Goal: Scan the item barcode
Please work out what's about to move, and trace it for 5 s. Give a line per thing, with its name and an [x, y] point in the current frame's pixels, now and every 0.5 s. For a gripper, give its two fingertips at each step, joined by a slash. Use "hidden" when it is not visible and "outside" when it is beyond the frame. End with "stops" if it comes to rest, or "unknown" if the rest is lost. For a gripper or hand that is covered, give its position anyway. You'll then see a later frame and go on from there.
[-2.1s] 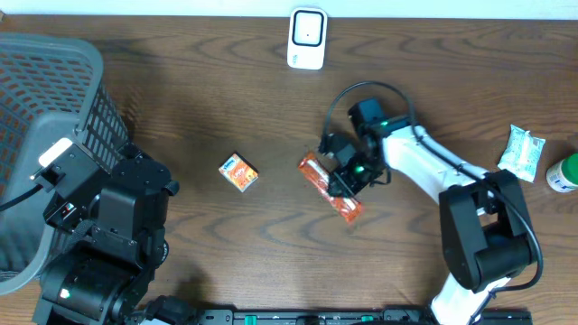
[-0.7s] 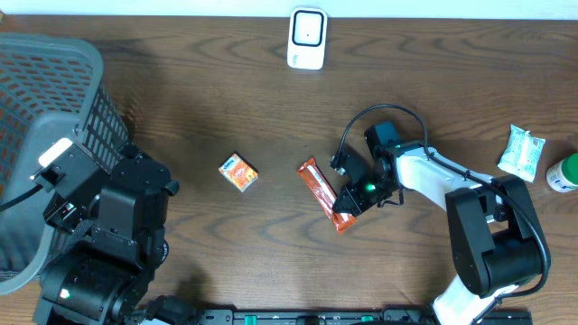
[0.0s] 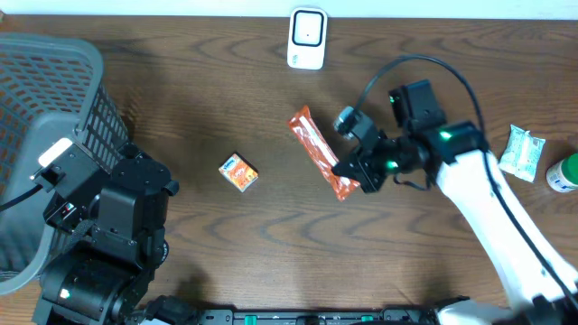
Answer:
red snack bar: [323, 152] [330, 156] [344, 107] [355, 41] [344, 41] [333, 40] [336, 39] [356, 39] hidden [555, 156] [560, 154]
robot's right gripper: [335, 171]/[335, 171] [344, 175]/[344, 175] [360, 128]/[360, 128] [377, 56]/[377, 56] [352, 38]/[352, 38] [338, 45]/[338, 45] [335, 54]/[335, 54] [397, 46]/[397, 46] [531, 103]/[531, 103] [545, 140]/[545, 140] [522, 80]/[559, 94]

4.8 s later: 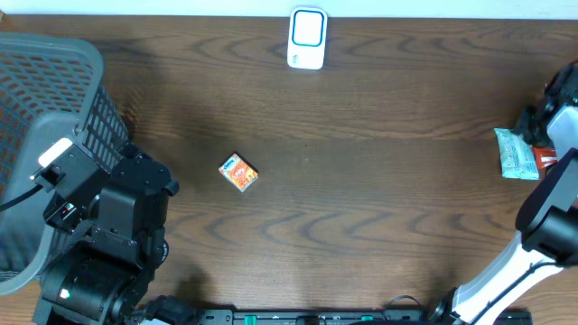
small orange packet: [238, 172] [238, 172] [238, 172] [238, 172] [238, 172] [238, 173] [251, 171] [264, 169] stops
robot's right gripper: [524, 122]/[551, 132] [448, 42]/[492, 54] [285, 111]/[316, 108] [257, 136]/[264, 133] [221, 169]/[221, 169] [215, 186]/[215, 186] [230, 167]/[231, 167] [275, 143]/[275, 143] [257, 146]/[295, 136] [246, 165]/[282, 146] [249, 174]/[283, 155]

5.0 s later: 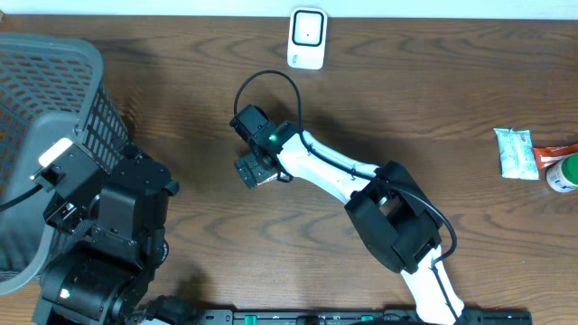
small orange packet: [266, 169] [271, 172] [274, 174] [274, 174] [276, 173] [282, 173] [297, 171] [314, 169] [313, 159] [308, 108] [304, 78]
robot's right gripper: [249, 174]/[283, 155] [261, 180]/[289, 167] [267, 161]/[307, 152] [260, 183]/[297, 169] [267, 185]/[299, 172] [270, 175]/[291, 164] [283, 177]/[306, 173] [300, 171]/[324, 175] [299, 170]/[321, 174] [286, 133]/[306, 136] [297, 27]/[321, 27]

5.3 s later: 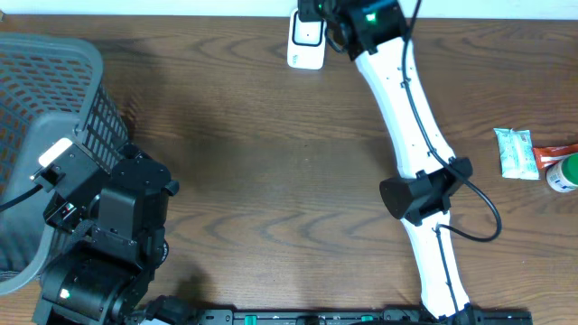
small orange packet: hidden hidden hidden [303, 18] hidden hidden hidden [537, 125] [549, 129] [551, 128] hidden
robot's right gripper: outside outside [291, 16]/[310, 13] [295, 23]/[313, 21] outside [520, 23]/[546, 29] [521, 94]/[541, 102] [537, 120]/[560, 131] [541, 56]/outside [419, 3]/[470, 16] [452, 82]/[519, 91]

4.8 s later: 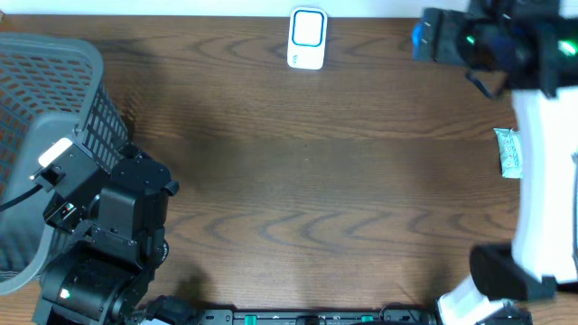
robot's right gripper: [424, 40]/[479, 48] [495, 124]/[576, 130] [568, 246]/outside outside [523, 216]/outside [454, 184]/[520, 180] [432, 177]/[489, 176] [419, 183]/[470, 181] stops

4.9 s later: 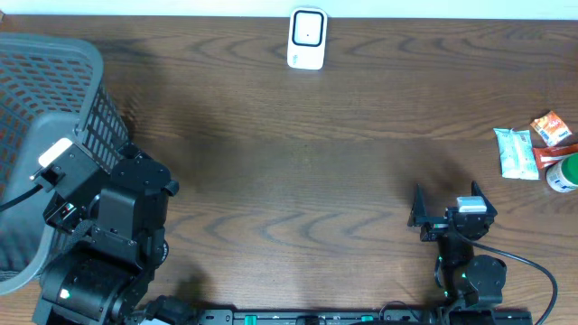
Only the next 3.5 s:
robot's left gripper: [64, 185]/[115, 142] [60, 193]/[109, 149] [97, 176]/[135, 150] [127, 182]/[173, 170] [136, 191]/[180, 180] stops

